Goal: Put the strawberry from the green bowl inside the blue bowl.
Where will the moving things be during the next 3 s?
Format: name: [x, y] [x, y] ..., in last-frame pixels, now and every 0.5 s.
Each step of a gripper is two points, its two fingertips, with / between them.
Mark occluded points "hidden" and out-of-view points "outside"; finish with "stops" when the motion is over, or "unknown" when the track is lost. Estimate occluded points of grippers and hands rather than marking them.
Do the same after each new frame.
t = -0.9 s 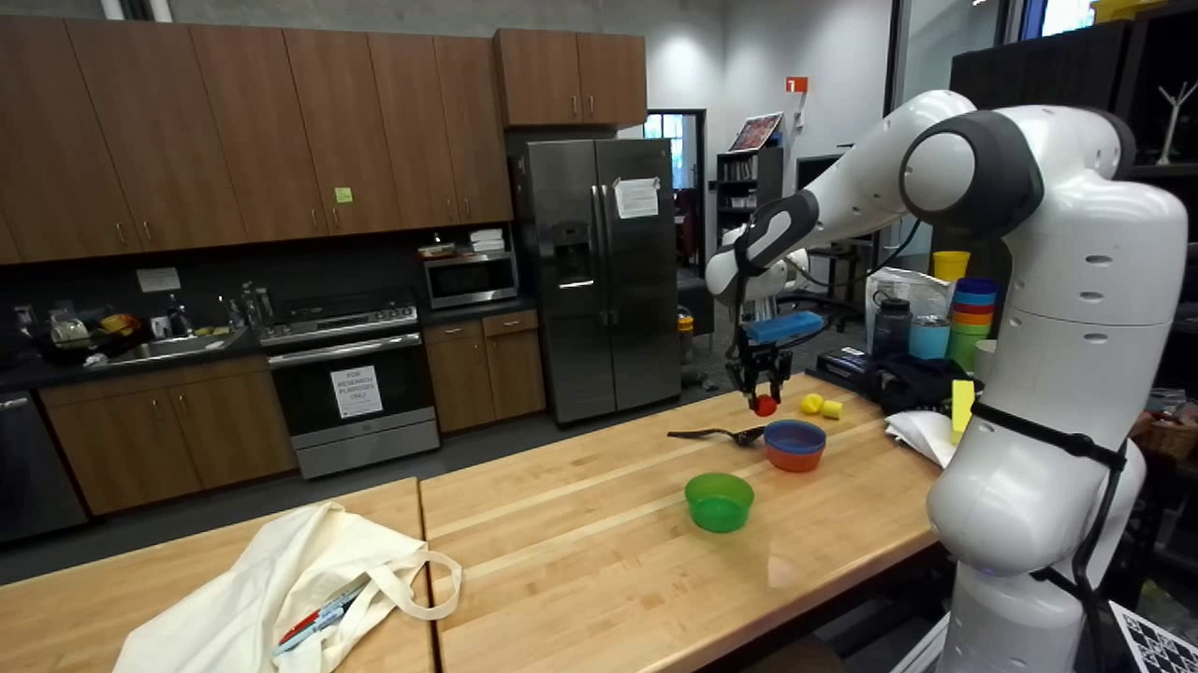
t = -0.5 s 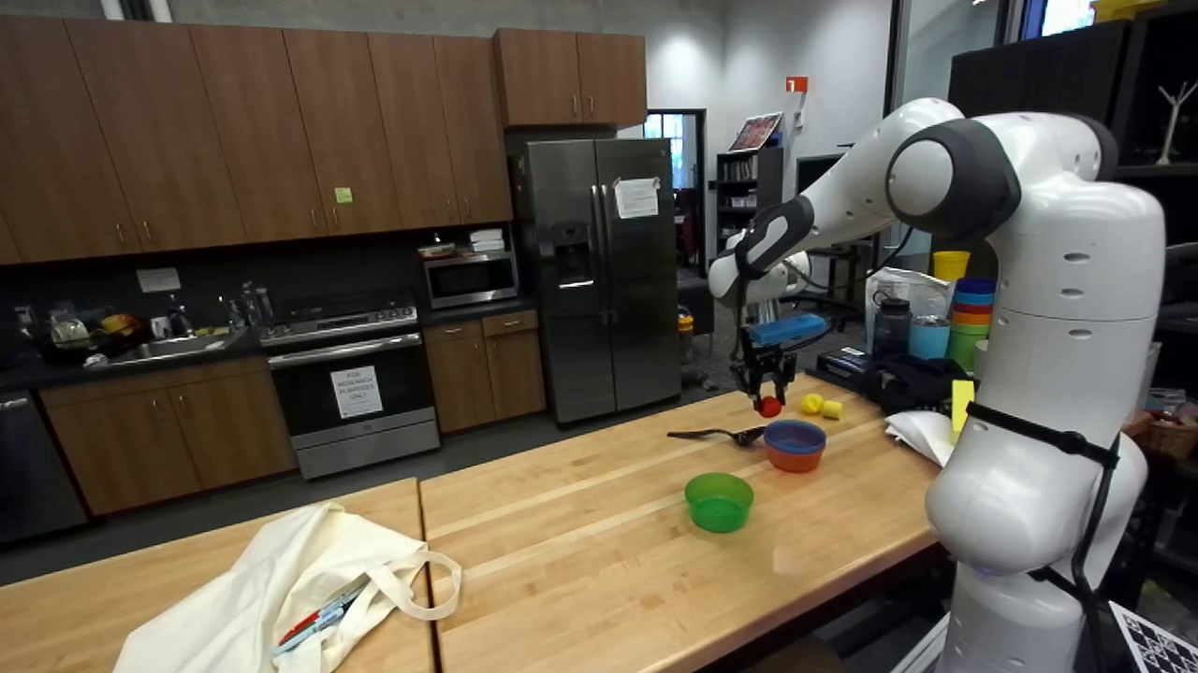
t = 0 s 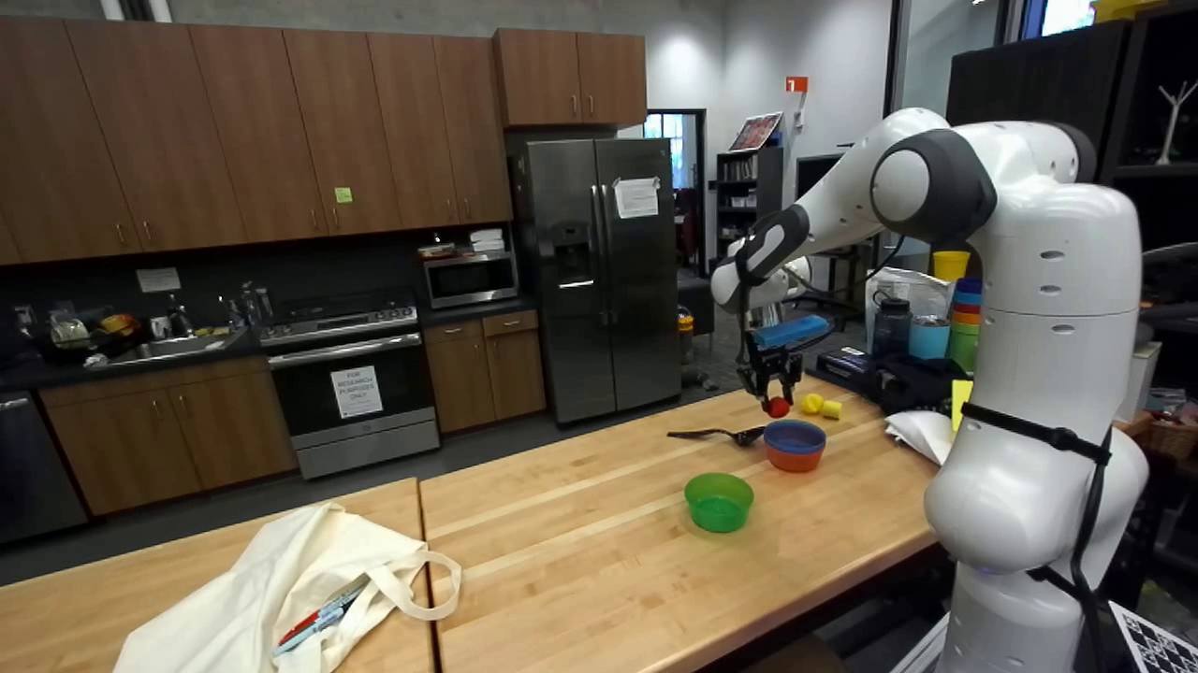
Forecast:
red toy strawberry: [777, 408] [783, 411] [799, 441] stops
gripper: [790, 406]/[770, 412] [794, 409]/[774, 416] [801, 406]/[769, 418] [789, 399]/[757, 411] [771, 379]/[751, 392] [758, 389]/[751, 404] [758, 399]/[758, 418]

